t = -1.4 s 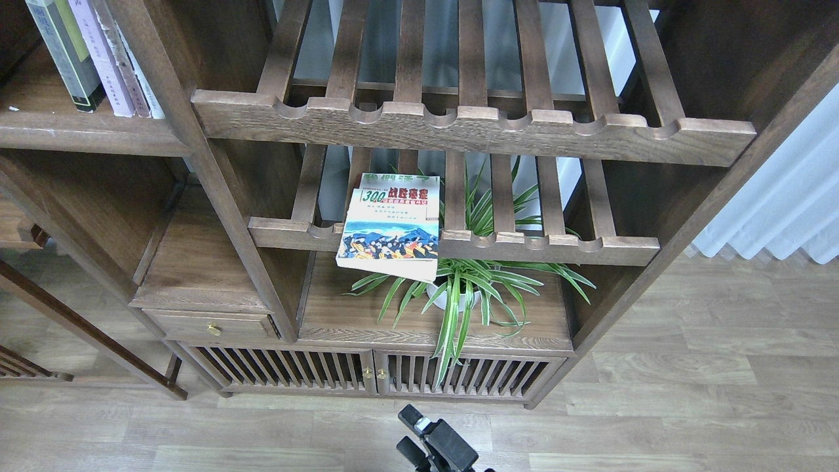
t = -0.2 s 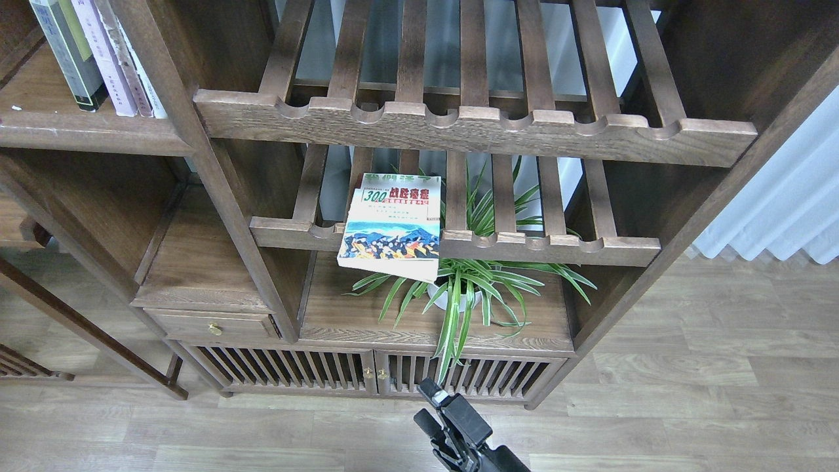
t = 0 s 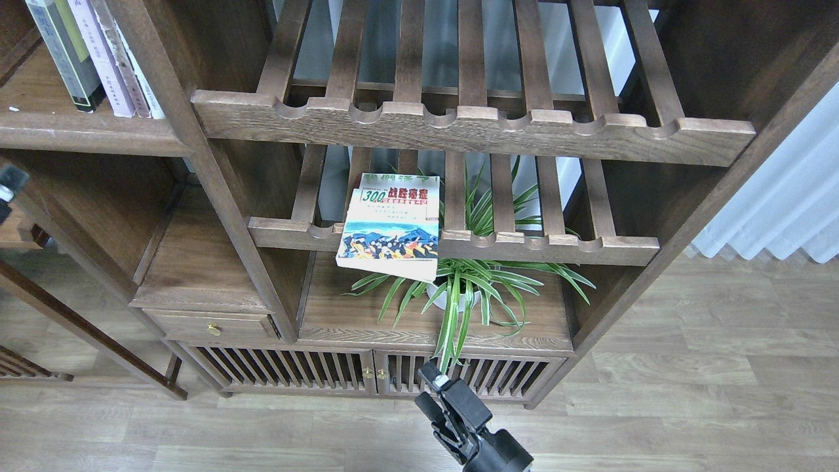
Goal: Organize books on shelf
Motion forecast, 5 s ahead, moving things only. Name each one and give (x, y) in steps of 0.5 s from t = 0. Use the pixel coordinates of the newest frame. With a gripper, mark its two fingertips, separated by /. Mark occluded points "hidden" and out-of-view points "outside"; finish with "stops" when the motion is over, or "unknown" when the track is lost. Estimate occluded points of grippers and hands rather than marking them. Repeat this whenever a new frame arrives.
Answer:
paperback book with colorful mountain cover: (391, 226) (391, 226) (391, 226) (391, 226) (391, 226) (391, 226) (391, 224) (386, 219) (370, 228) (355, 273) (354, 313)
robot's left gripper: outside/(62, 228) (35, 270)/(95, 306) (30, 305)/(88, 342) (20, 304)/(80, 341) (16, 303)/(77, 340) (15, 294)/(76, 332) (8, 291)/(71, 328) (3, 290)/(67, 328) (38, 304)/(104, 337) (126, 306)/(183, 338) (183, 320)/(233, 357)
robot's right gripper: (440, 351)/(394, 389) (442, 336)/(398, 374) (438, 293)/(392, 330) (415, 271)/(369, 311) (421, 258)/(376, 295) (430, 239)/(388, 264) (411, 243)/(390, 255) (398, 241)/(395, 242) (376, 271)/(373, 272) (367, 303)/(365, 305) (391, 350)/(389, 353)

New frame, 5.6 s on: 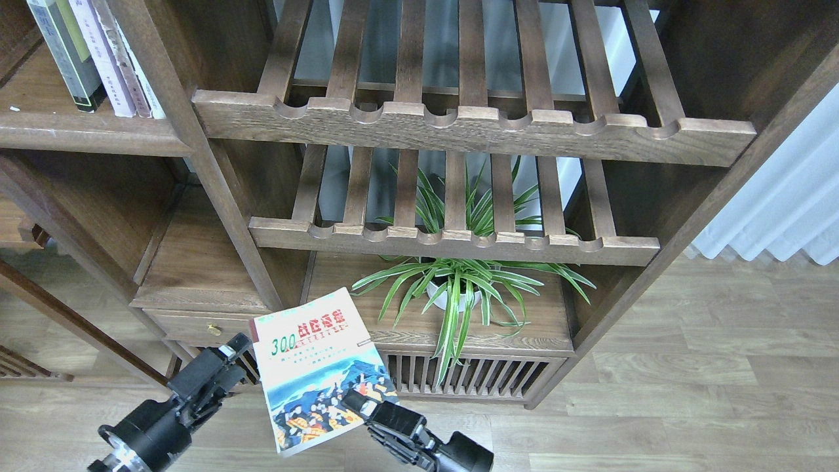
paperback book with colorful mountain cover: (323, 371) (319, 375) (316, 378) (300, 376) (288, 379) (255, 351) (181, 295) (113, 255) (58, 216) (16, 164) (11, 70)
robot's left gripper: (242, 333)/(286, 374) (291, 343)/(322, 373) (314, 350)/(317, 353) (279, 355)/(282, 359) (270, 365)/(273, 368) (273, 366)/(275, 370) (195, 277)/(199, 279) (87, 241)/(92, 244) outside outside outside
robot's right gripper: (337, 398)/(335, 401) (330, 418)/(327, 421) (341, 409)/(337, 414) (375, 371)/(336, 429) (376, 369)/(337, 427) (361, 392)/(356, 399) (382, 362)/(343, 417) (383, 361)/(344, 416) (385, 365)/(347, 419) stops

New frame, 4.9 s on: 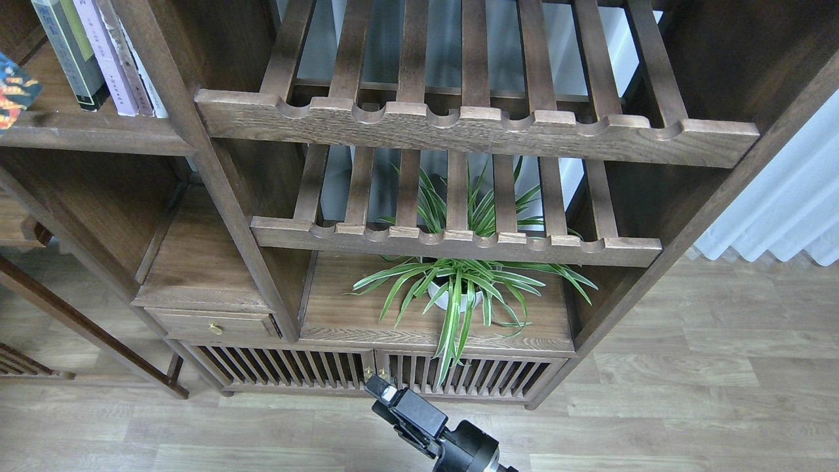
paperback book with colorful mountain cover: (8, 87) (18, 21) (13, 7) hidden (20, 8) (30, 12) (33, 10) hidden hidden (22, 4) (13, 5)

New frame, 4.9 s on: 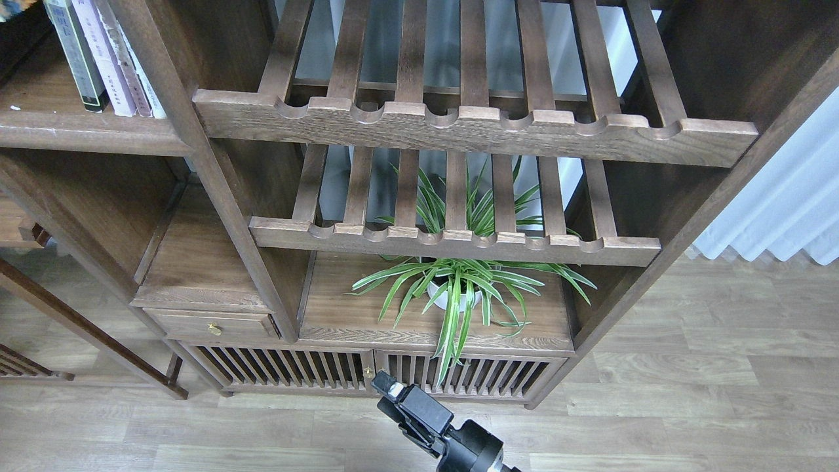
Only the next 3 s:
paperback book with colorful mountain cover: (10, 4) (20, 7) (45, 10) (55, 21) (35, 52) (23, 54) (26, 51)
robot's left gripper: outside outside outside outside outside outside outside/(17, 55)
robot's right gripper: (396, 363)/(356, 415) (397, 365)/(357, 415) (398, 364)/(358, 414) (400, 361)/(360, 411) (400, 361)/(360, 411) (409, 344)/(368, 391) (416, 326)/(373, 371)

